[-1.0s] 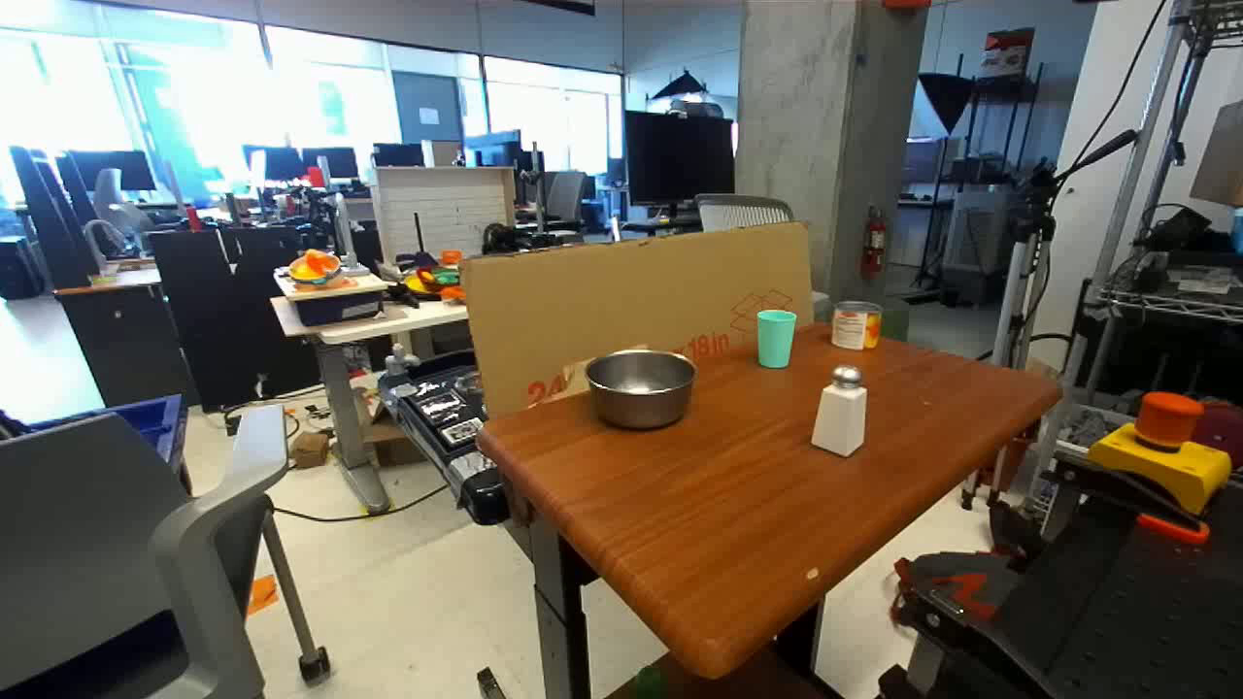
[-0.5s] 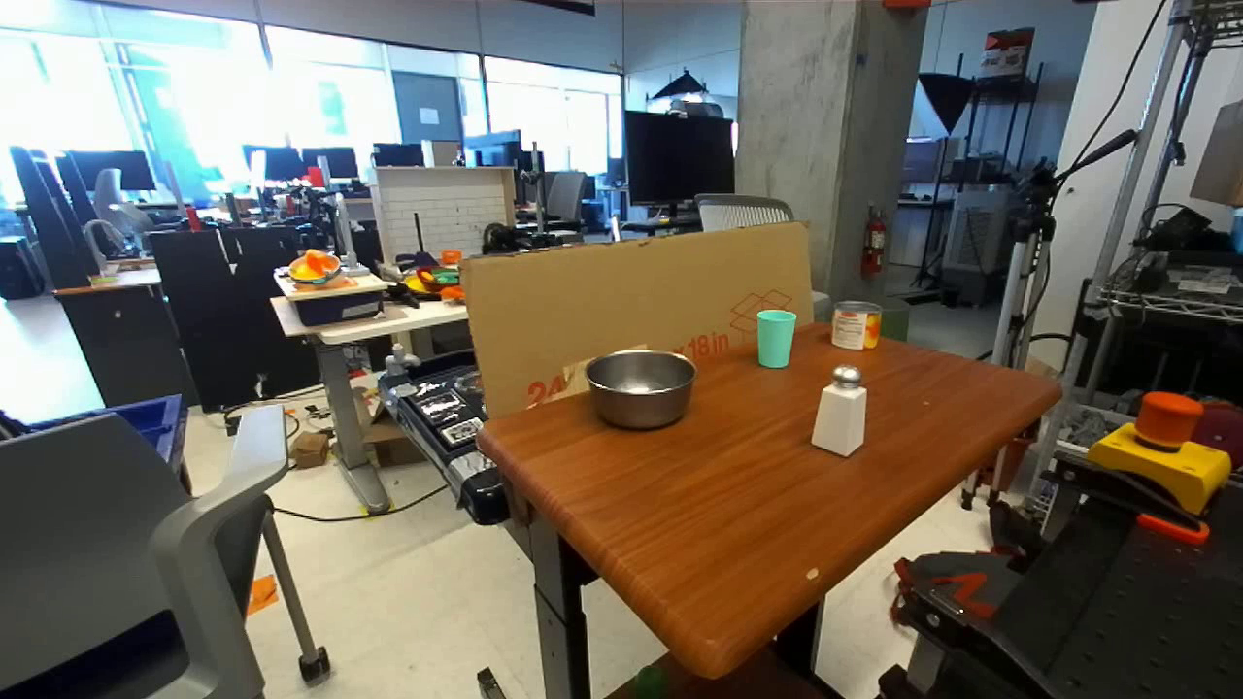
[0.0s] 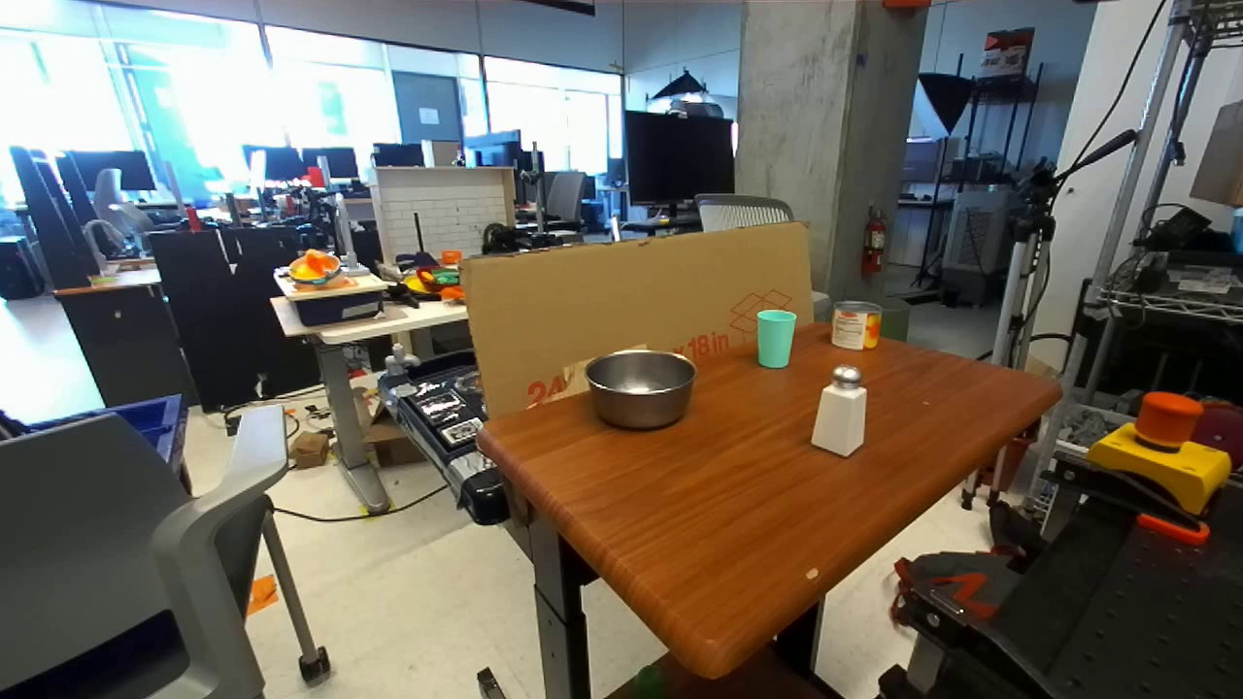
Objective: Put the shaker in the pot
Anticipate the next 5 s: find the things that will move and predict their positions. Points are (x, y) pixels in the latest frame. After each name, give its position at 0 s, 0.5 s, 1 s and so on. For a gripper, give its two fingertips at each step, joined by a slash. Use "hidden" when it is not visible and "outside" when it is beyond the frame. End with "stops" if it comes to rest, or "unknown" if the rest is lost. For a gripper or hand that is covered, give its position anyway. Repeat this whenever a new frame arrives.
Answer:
white salt shaker: (839, 415) (839, 415) (839, 415) (839, 415) (839, 415) (832, 409) (799, 375) (763, 339) (705, 288) (665, 321) (645, 365)
gripper: outside (1054, 46)/(986, 27) (969, 185)/(904, 197) (905, 284)/(845, 305) (873, 349)/(820, 382) (860, 383)/(819, 415) (866, 382)/(847, 396) (789, 316)/(769, 327) (733, 259)/(713, 267) (690, 298)/(672, 307) (665, 343)/(648, 353)

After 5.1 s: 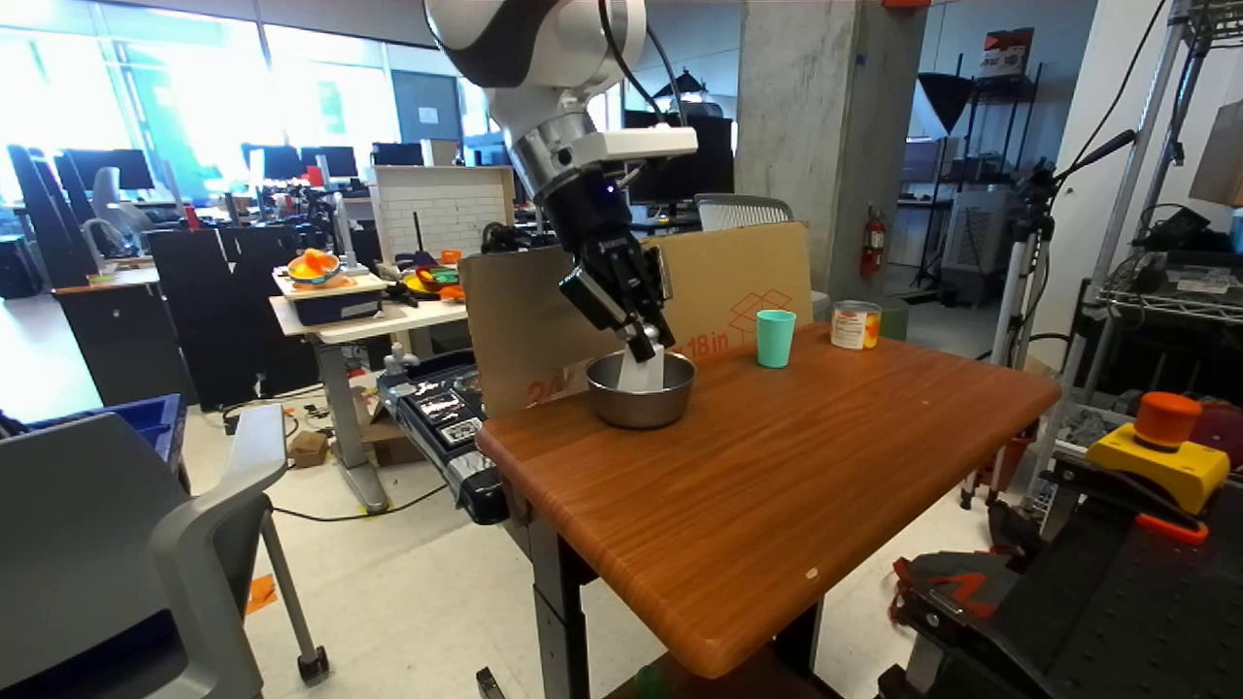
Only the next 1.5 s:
gripper: (667, 345)/(650, 356) (683, 351)/(658, 368) (673, 309)/(623, 336) (674, 249)/(615, 263)

